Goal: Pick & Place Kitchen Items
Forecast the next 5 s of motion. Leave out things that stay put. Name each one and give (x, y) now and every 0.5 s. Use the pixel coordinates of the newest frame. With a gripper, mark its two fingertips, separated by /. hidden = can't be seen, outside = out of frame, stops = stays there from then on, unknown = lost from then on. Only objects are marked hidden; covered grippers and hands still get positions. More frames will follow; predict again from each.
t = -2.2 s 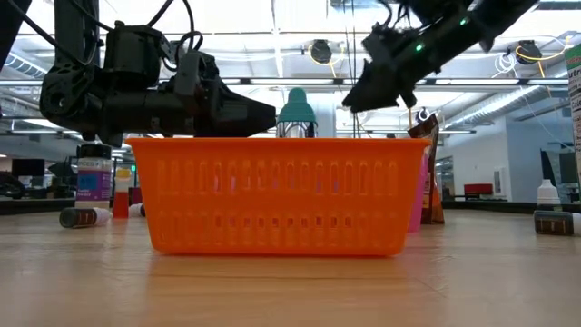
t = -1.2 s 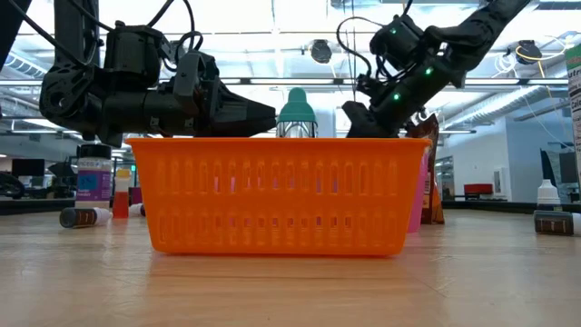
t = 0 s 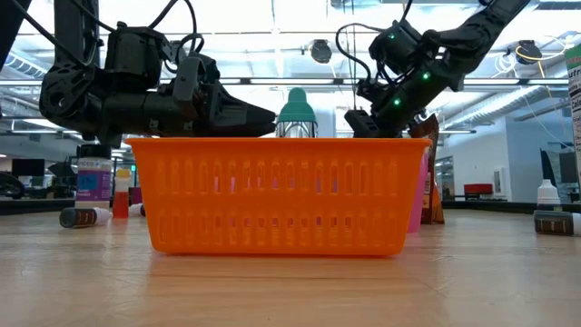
yellow Corn Pops cereal box: hidden hidden hidden hidden (346, 145) (344, 112) (347, 93) (355, 95) (361, 110) (363, 125) (368, 139)
robot's right gripper: (356, 145)/(369, 144) (349, 154)/(360, 155) (354, 158)/(354, 158) (355, 157)/(355, 157) (362, 121)/(362, 121) (366, 79)/(366, 79) (377, 52)/(377, 52) (392, 47)/(392, 47) (391, 76)/(391, 76) (391, 92)/(391, 92) (394, 93)/(394, 94)

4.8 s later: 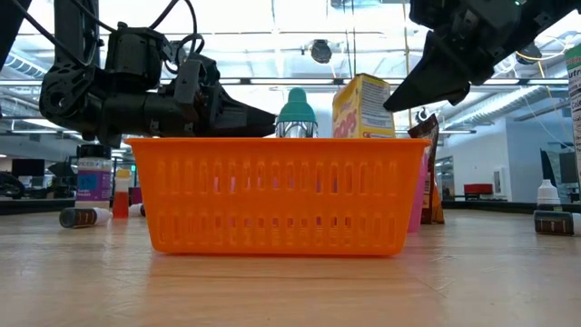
yellow Corn Pops cereal box: (364, 132) (374, 145) stops
green Apple Jacks cereal box: (579, 138) (579, 138) (579, 138) (579, 138) (579, 138) (579, 138) (579, 138) (569, 125) (484, 61) (403, 41) (347, 68)
robot's right gripper: (393, 93)/(393, 93) (394, 91)/(395, 97) (413, 46)/(409, 56) outside outside outside/(572, 20) outside outside outside outside (320, 11)/(320, 11)

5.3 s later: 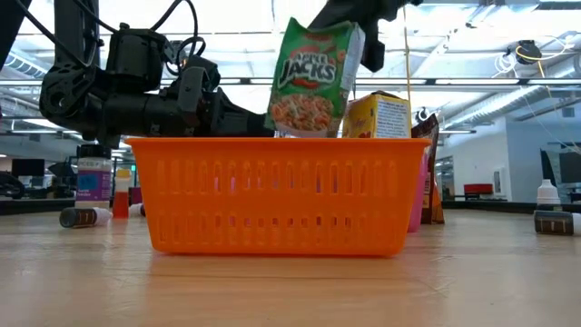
green Apple Jacks cereal box: (314, 84) (310, 136) (311, 163) (310, 166) stops
brown food pouch: (424, 171) (424, 171) (424, 171) (424, 171) (424, 171) (424, 171) (424, 171) (424, 171) (435, 172) (436, 171) (425, 151)
robot's right gripper: (320, 31)/(320, 31) (310, 73)/(310, 73) (308, 95)/(309, 99) (298, 82)/(300, 97) (311, 57)/(310, 69) (349, 64)/(349, 72) (399, 83)/(403, 88) (418, 95)/(423, 99) (429, 127)/(436, 131) (430, 130)/(431, 130) (420, 112)/(420, 112)

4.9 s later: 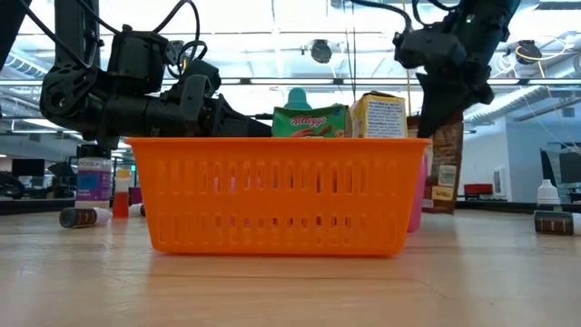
brown food pouch: (431, 163) (402, 106) (373, 49) (350, 12) (343, 27) (338, 85) (327, 156) stops
robot's right gripper: (424, 122)/(424, 122) (404, 69)/(404, 69) (372, 13)/(372, 13) outside outside (347, 23)/(347, 23) (338, 35)/(337, 42) (332, 35)/(331, 46) (352, 48)/(352, 51) (394, 64)/(395, 65) (450, 77)/(453, 78)

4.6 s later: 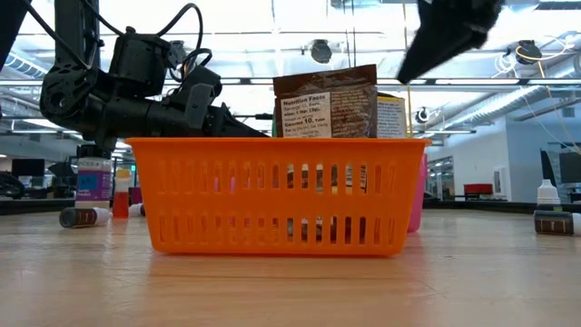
robot's right gripper: (406, 69)/(407, 70) (462, 85)/(465, 86) (518, 124)/(523, 125) (528, 148)/(540, 149) (532, 186)/(545, 189) (527, 194)/(539, 197) (530, 195)/(537, 197) (529, 196)/(535, 197) (478, 166)/(483, 167) (394, 133)/(397, 135) (353, 134)/(356, 137)

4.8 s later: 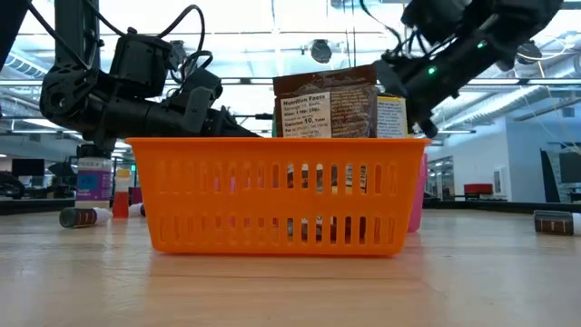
robot's left gripper: (271, 149)/(273, 144) (271, 150)/(272, 146) (271, 153)/(272, 148) (271, 153)/(272, 148) (271, 153)/(272, 148) (270, 154)/(272, 149) (270, 156)/(271, 152) (269, 160)/(271, 156) stops
robot's right gripper: (364, 129)/(367, 131) (340, 146)/(343, 148) (332, 146)/(336, 150) (331, 146)/(336, 149) (328, 157)/(332, 160) (325, 155)/(331, 160) (331, 141)/(337, 145) (369, 120)/(373, 126) (429, 90)/(426, 105) (500, 118)/(495, 135) (519, 149)/(518, 161)

